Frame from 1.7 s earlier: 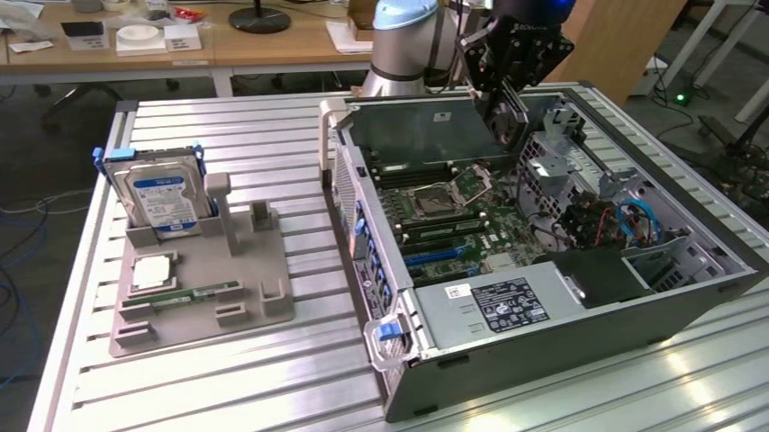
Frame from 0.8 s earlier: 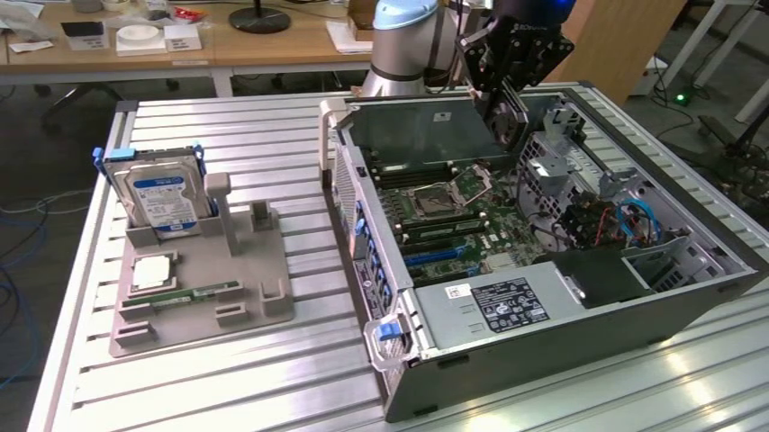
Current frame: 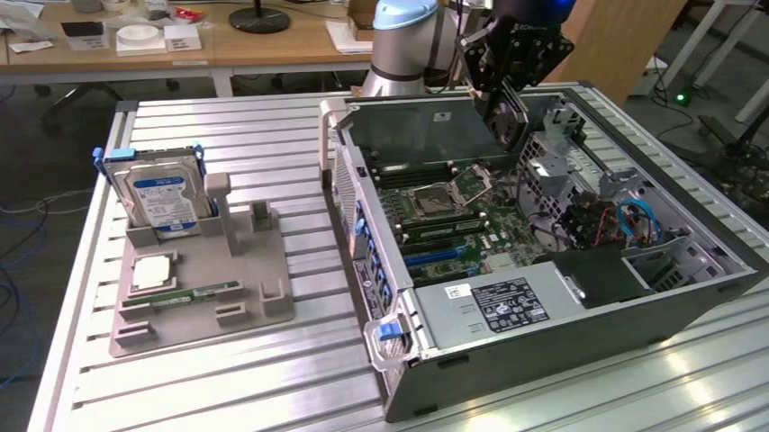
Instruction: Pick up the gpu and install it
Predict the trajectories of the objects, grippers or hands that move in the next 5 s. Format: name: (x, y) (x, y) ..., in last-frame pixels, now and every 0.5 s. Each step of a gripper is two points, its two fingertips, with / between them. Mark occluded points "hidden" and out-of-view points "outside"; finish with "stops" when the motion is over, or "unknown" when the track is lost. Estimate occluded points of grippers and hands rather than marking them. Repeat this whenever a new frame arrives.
graphics card: (496, 108) (495, 108) (495, 107) (494, 107) (493, 107) (492, 107) (490, 107) (488, 106) (486, 106) stops

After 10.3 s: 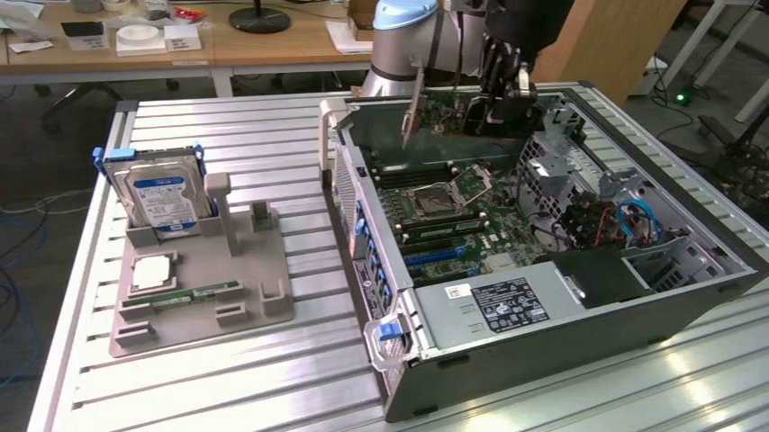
graphics card: (473, 114) (473, 115) (474, 119) (475, 122) (475, 126) (475, 129) (474, 131) (474, 133) (473, 136) (471, 139) (469, 143)
gripper: (482, 123)/(485, 133) (482, 124)/(485, 134) (482, 126)/(486, 136) (482, 129)/(486, 139) (483, 131)/(487, 141) (482, 135)/(487, 145) (483, 136)/(487, 146) (481, 137)/(486, 147) (478, 140)/(484, 150) (474, 145)/(481, 155) (472, 147)/(478, 157)

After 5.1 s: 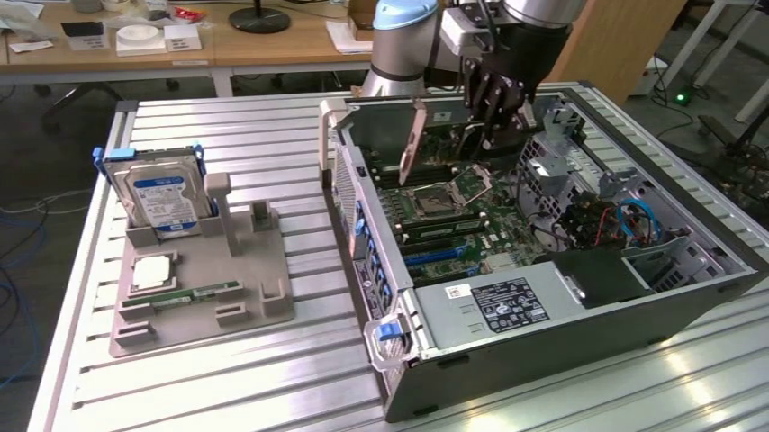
graphics card: (469, 144) (467, 149) (464, 154) (462, 158) (460, 163) (458, 169) (456, 175) (455, 181) (454, 188) (452, 194) (450, 200)
gripper: (471, 148)/(478, 158) (471, 152)/(476, 162) (471, 158)/(476, 169) (471, 163)/(476, 174) (468, 168)/(473, 178) (466, 173)/(471, 184) (463, 178)/(468, 188) (464, 185)/(469, 195) (462, 191)/(467, 201) (460, 196)/(464, 207) (462, 205)/(466, 215)

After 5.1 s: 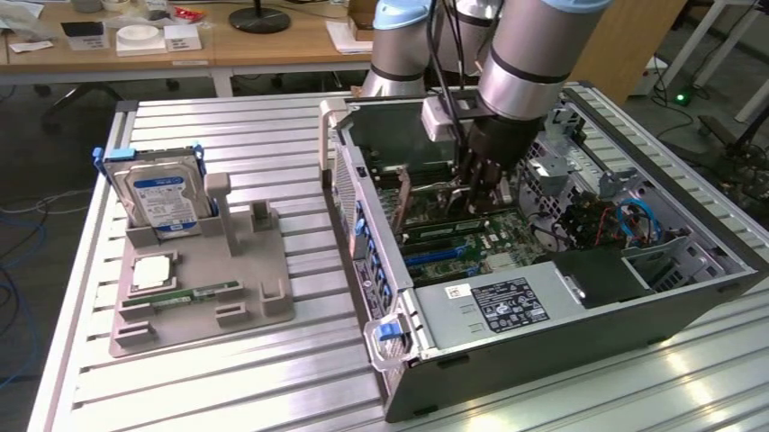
graphics card: (449, 202) (448, 207) (446, 213) (444, 218) (442, 223) (441, 226) (441, 228) stops
gripper: (462, 206)/(466, 217) (457, 212)/(461, 223) (455, 216)/(459, 227) (452, 221)/(456, 232) (451, 226)/(455, 236) (450, 228)/(454, 238) (450, 229)/(454, 240) (449, 230)/(453, 241) stops

